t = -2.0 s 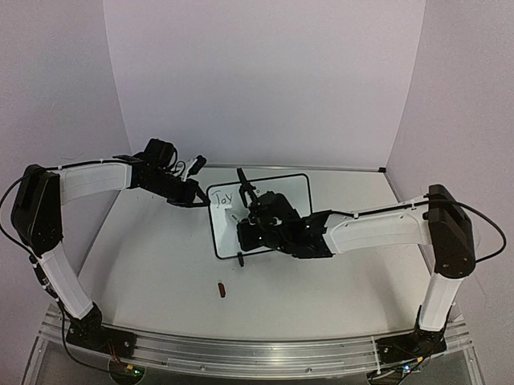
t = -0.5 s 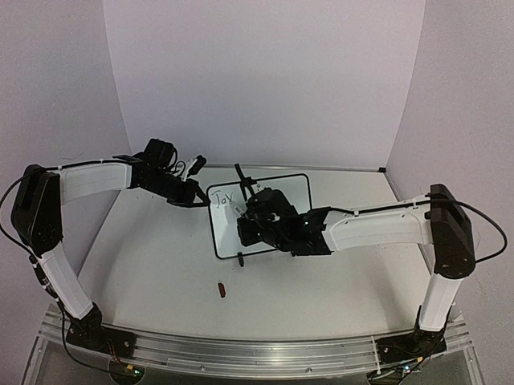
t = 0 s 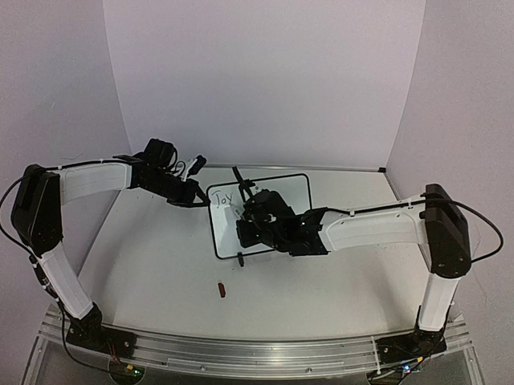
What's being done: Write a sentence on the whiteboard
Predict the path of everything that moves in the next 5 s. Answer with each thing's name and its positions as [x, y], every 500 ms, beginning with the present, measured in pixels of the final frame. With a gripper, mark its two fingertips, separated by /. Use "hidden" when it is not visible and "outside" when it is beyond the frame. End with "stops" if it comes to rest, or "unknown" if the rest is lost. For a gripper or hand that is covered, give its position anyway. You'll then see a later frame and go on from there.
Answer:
white marker pen: [241, 217] [240, 220] [238, 224] [246, 216] [254, 209] [258, 210] [255, 208] [253, 210] [253, 213] [256, 206] [254, 200]
right gripper: [238, 221]/[243, 217] [237, 223]/[243, 219] [234, 226]/[240, 223] [244, 219]/[249, 216] [253, 213]/[258, 209] [257, 213]/[262, 209] [253, 211]/[258, 207] [252, 212]/[257, 208] [251, 216]/[257, 212] [255, 209]/[260, 205] [252, 203]/[258, 199]

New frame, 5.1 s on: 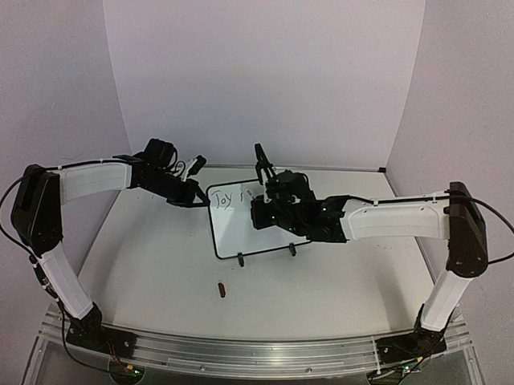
white marker pen: [254, 199] [252, 203] [251, 204] [253, 204] [255, 205] [256, 205] [257, 208] [257, 211] [257, 211] [257, 208] [257, 206]
right gripper: [251, 202]/[257, 198] [250, 206]/[255, 203] [249, 207]/[255, 204] [251, 208]/[256, 204] [253, 208]/[258, 205] [255, 209]/[260, 205] [255, 211]/[260, 207] [255, 214]/[260, 210] [255, 213]/[260, 210] stops

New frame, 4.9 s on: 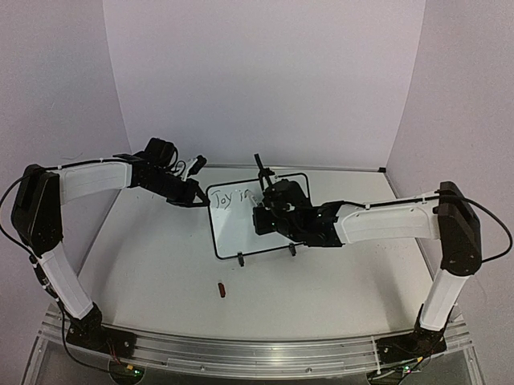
white marker pen: [257, 205] [258, 208] [259, 213] [264, 202] [271, 197] [274, 204] [270, 207] [269, 205] [267, 210] [268, 212] [268, 204]
right gripper: [254, 209]/[260, 206] [255, 212]/[261, 209] [256, 216]/[262, 214] [261, 206]/[267, 203] [268, 201]/[274, 198] [273, 208]/[278, 205] [268, 210]/[274, 207] [267, 208]/[272, 205] [265, 212]/[271, 209] [266, 214]/[272, 211] [265, 207]/[271, 204]

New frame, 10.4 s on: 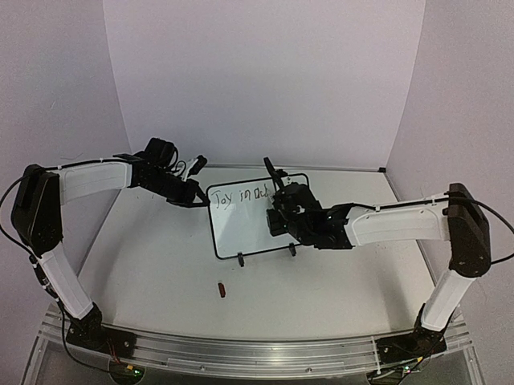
white marker pen: [274, 207] [275, 208] [275, 208] [277, 209] [284, 205] [312, 191] [341, 198] [345, 199] [346, 202] stops
left gripper: [210, 201]/[208, 205] [210, 201]/[208, 205] [210, 201]/[208, 205] [210, 201]/[208, 205] [209, 201]/[207, 204] [210, 206]/[208, 210] [225, 231]/[224, 237] [240, 258]/[239, 264] [241, 256]/[239, 260] [241, 254]/[237, 257] [238, 255]/[234, 258]
right gripper: [269, 210]/[276, 208] [269, 212]/[276, 209] [269, 212]/[276, 209] [272, 213]/[279, 210] [280, 208]/[287, 206] [310, 196]/[316, 194] [339, 203]/[345, 201] [342, 204]/[349, 202] [343, 207]/[350, 205] stops

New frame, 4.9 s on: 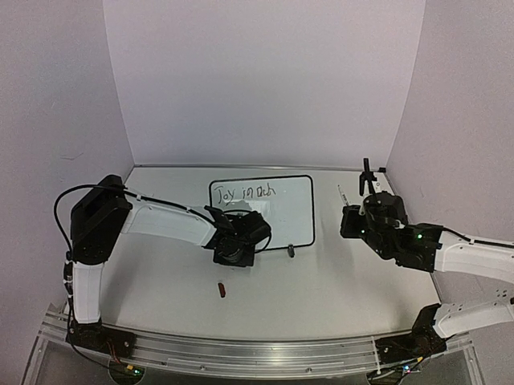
black-framed whiteboard: [262, 213] [258, 220] [254, 227] [250, 233] stops
white marker pen: [346, 203] [348, 203] [349, 203] [350, 204] [340, 202] [325, 203] [291, 214] [278, 220] [278, 221] [277, 222] [277, 226]
left gripper: [239, 253]/[236, 256] [233, 260]/[230, 262] [227, 267]/[223, 269] [222, 274]/[217, 275] [204, 237]/[201, 240] [191, 207]/[190, 212] [196, 205]/[195, 208] stops
right gripper: [344, 208]/[350, 205] [345, 208]/[352, 206] [346, 208]/[353, 206] [348, 209]/[354, 206] [339, 209]/[345, 206] [325, 212]/[330, 207] [290, 221]/[296, 217] [276, 226]/[282, 221] [276, 226]/[283, 221] [275, 228]/[282, 222] [274, 232]/[281, 227]

